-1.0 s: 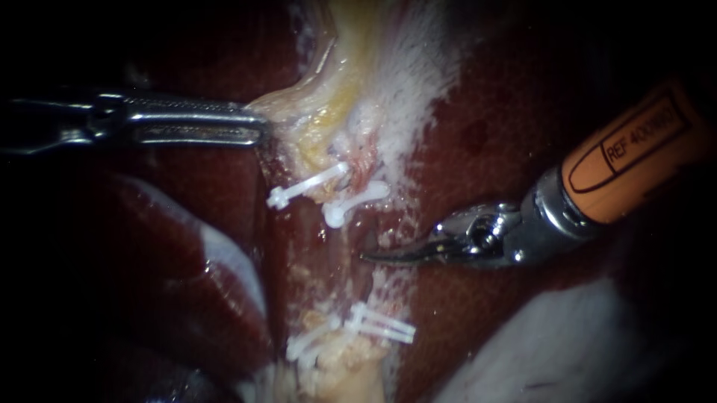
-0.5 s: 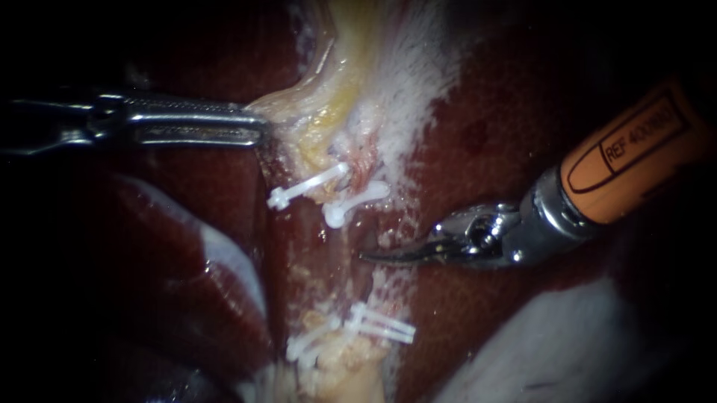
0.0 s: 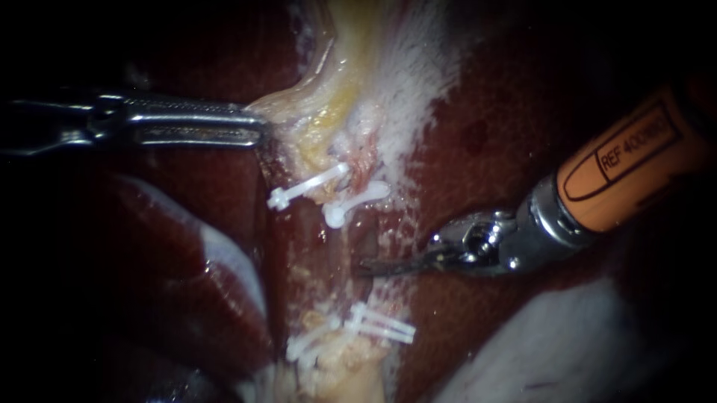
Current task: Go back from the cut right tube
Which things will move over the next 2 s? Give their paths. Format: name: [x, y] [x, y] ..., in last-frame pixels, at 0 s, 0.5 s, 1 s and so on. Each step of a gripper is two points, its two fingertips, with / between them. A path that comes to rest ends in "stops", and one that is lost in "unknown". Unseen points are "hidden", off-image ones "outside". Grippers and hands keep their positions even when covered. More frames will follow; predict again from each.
right gripper: [358, 264]/[360, 274] [366, 253]/[362, 282] [397, 243]/[408, 291] [426, 224]/[444, 282] [442, 214]/[460, 273]

